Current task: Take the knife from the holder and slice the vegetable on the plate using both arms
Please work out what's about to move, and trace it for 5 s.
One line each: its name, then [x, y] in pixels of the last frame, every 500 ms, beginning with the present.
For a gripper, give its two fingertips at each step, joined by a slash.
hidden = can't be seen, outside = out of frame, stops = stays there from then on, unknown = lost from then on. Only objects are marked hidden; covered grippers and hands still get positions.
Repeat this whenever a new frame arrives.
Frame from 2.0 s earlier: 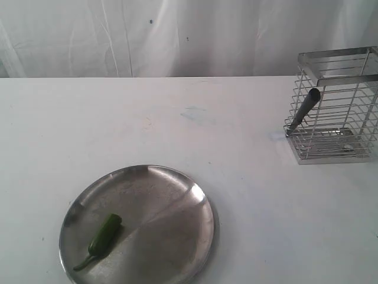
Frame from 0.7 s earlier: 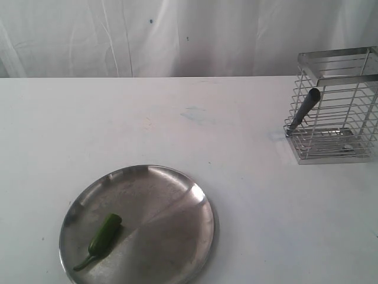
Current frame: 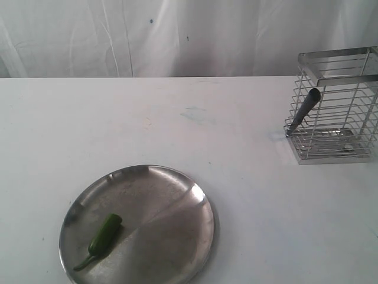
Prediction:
black knife: [304, 111] [304, 111] [304, 111] [304, 111] [304, 111] [299, 110] [299, 109] [318, 93] [265, 64] [183, 126] [177, 127]
wire knife holder: [334, 106] [334, 106] [334, 106] [334, 106] [334, 106] [333, 105] [327, 96] stops
robot's right gripper: outside [304, 126]/[315, 123] [292, 106]/[331, 105] [297, 96]/[337, 98] [284, 110]/[321, 111] [287, 107]/[307, 110] [298, 108]/[309, 108] [317, 93]/[329, 94] [296, 50]/[307, 53] [223, 126]/[229, 127] [215, 132]/[221, 133]

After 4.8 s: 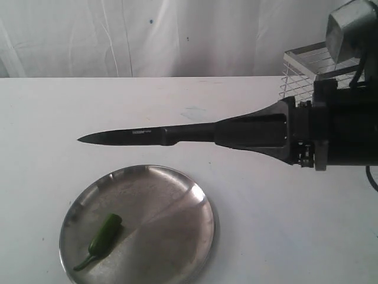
black knife: [168, 135] [189, 115] [184, 119] [188, 122] [185, 122] [187, 128] [185, 128] [181, 132] [182, 138] [193, 155] [187, 153]
robot's left gripper: outside outside outside [123, 165]/[124, 164] [184, 187]/[186, 187] [193, 140]/[194, 139] [204, 160]/[206, 160] [189, 143]/[191, 142] [187, 141]/[189, 140] [189, 139]/[190, 138] [202, 184]/[204, 184]
robot's right gripper: [216, 131]/[221, 132] [219, 115]/[225, 117] [215, 120]/[221, 119] [219, 122]/[225, 122] [216, 122]/[222, 122] [216, 129]/[222, 128] [214, 129]/[220, 128] [212, 137]/[217, 136] [215, 159]/[221, 158] [210, 189]/[217, 188] [202, 173]/[209, 172]

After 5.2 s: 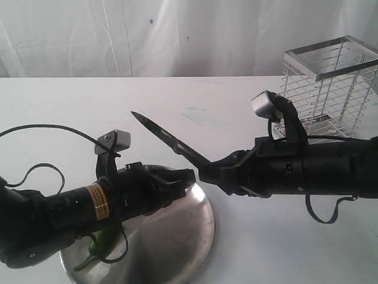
black knife: [179, 147] [183, 141] [198, 147] [218, 146] [222, 149] [207, 181] [180, 195] [172, 203] [171, 207] [191, 193] [203, 204]
robot's left gripper: [195, 177]/[197, 177] [208, 170]/[209, 169] [210, 172]/[212, 172] [181, 150]/[182, 149] [123, 116]/[124, 115] [119, 76]/[120, 76] [138, 97]/[140, 97] [154, 110]/[155, 110] [162, 131]/[164, 131] [115, 118]/[117, 118] [82, 137]/[85, 138]
robot's right gripper: [197, 172]/[204, 171] [185, 189]/[192, 187] [189, 200]/[197, 198] [198, 198]/[206, 195] [207, 205]/[215, 202] [208, 246]/[218, 239] [187, 257]/[197, 251] [182, 268]/[192, 261] [181, 267]/[192, 261] [203, 242]/[213, 238] [223, 260]/[232, 253]

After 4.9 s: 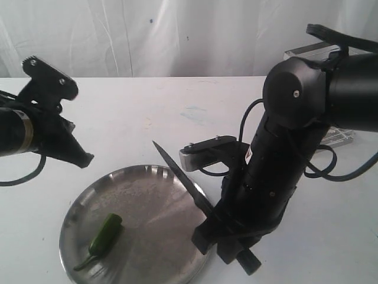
black knife: [204, 205] [202, 200] [200, 195] [198, 186] [196, 181] [196, 181] [197, 180] [204, 180] [213, 179] [213, 180] [196, 196]
green pepper: [103, 240] [103, 240] [103, 240] [103, 240] [105, 233] [109, 221] [113, 210] [117, 210] [120, 212] [121, 213] [122, 215]
robot's left gripper: [74, 129]/[76, 130] [82, 137]/[89, 141] [106, 208]/[110, 214] [98, 201]/[124, 238] [96, 212]/[117, 236] [94, 218]/[116, 242] [104, 200]/[116, 216] [119, 201]/[129, 218] [120, 203]/[130, 220] [120, 204]/[131, 221] [115, 197]/[135, 228]
robot's right gripper: [223, 261]/[232, 254] [219, 254]/[229, 247] [215, 250]/[224, 244] [206, 235]/[216, 230] [207, 236]/[217, 231] [207, 236]/[217, 231] [207, 235]/[218, 231] [211, 216]/[222, 213] [220, 231]/[231, 227] [220, 231]/[231, 227] [218, 243]/[229, 240]

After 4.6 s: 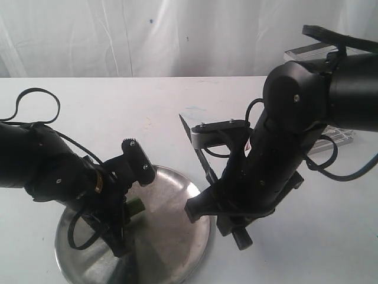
black knife: [213, 180] [191, 199] [170, 218] [157, 229] [156, 228] [155, 227] [154, 227] [150, 228] stops
green pepper: [121, 213] [122, 216] [122, 219] stops
robot's left gripper: [120, 204]/[131, 221] [115, 175]/[135, 205] [100, 139]/[102, 140] [100, 147]/[102, 147] [120, 161]/[122, 161] [130, 165]/[132, 165] [138, 165]/[140, 165] [134, 167]/[135, 167] [135, 166]/[137, 166] [136, 176]/[138, 176] [140, 179]/[142, 179]
robot's right gripper: [221, 232]/[232, 228] [217, 245]/[229, 241] outside/[201, 283] [168, 281]/[179, 275] outside/[178, 280] outside/[176, 282] outside/[176, 283] outside outside/[171, 283] outside outside

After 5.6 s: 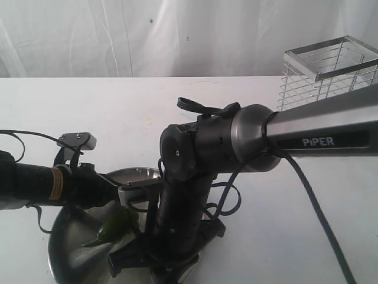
black knife: [142, 231] [146, 232] [150, 232] [154, 233] [158, 235] [164, 234] [171, 229] [174, 218] [174, 220] [170, 239] [167, 241]
round steel plate: [126, 230] [133, 231] [139, 232] [145, 233] [146, 233] [148, 233] [153, 235] stops
green pepper: [114, 228] [119, 228] [125, 229] [130, 229] [131, 230] [132, 232] [136, 234] stops
green pepper slice: hidden hidden hidden hidden hidden [155, 216] [160, 216] [163, 215] [163, 215] [163, 216] [162, 218]
robot's left gripper: [127, 196]/[129, 196] [132, 197]/[133, 197] [147, 190]/[149, 190] [144, 198]/[146, 198] [144, 204]/[145, 204] [152, 205]/[154, 205] [156, 181]/[158, 181] [124, 110]/[125, 110] [105, 114]/[107, 113] [112, 119]/[113, 119] [122, 136]/[123, 136]
robot's right gripper: outside/[168, 283] outside outside outside/[186, 283] outside/[202, 282] outside outside/[208, 282] [190, 258]/[201, 251] [180, 267]/[191, 259] outside outside

